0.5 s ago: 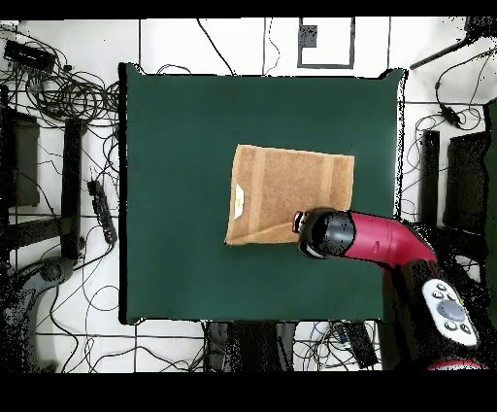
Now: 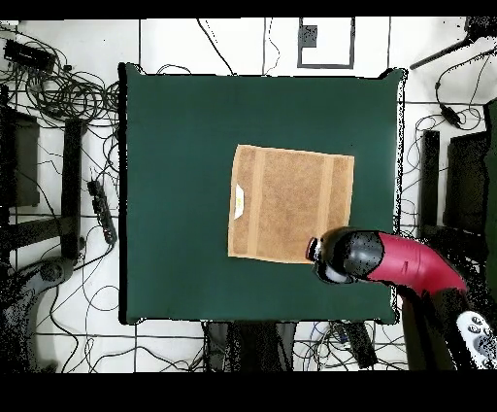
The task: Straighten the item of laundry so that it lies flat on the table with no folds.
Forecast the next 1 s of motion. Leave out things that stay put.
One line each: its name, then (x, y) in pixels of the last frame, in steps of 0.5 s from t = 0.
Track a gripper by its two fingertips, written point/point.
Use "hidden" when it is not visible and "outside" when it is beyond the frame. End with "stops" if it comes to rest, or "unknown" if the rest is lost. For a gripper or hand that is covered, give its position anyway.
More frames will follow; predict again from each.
gripper: (324, 253)/(324, 253) (325, 276)/(325, 276) (335, 251)/(335, 251)

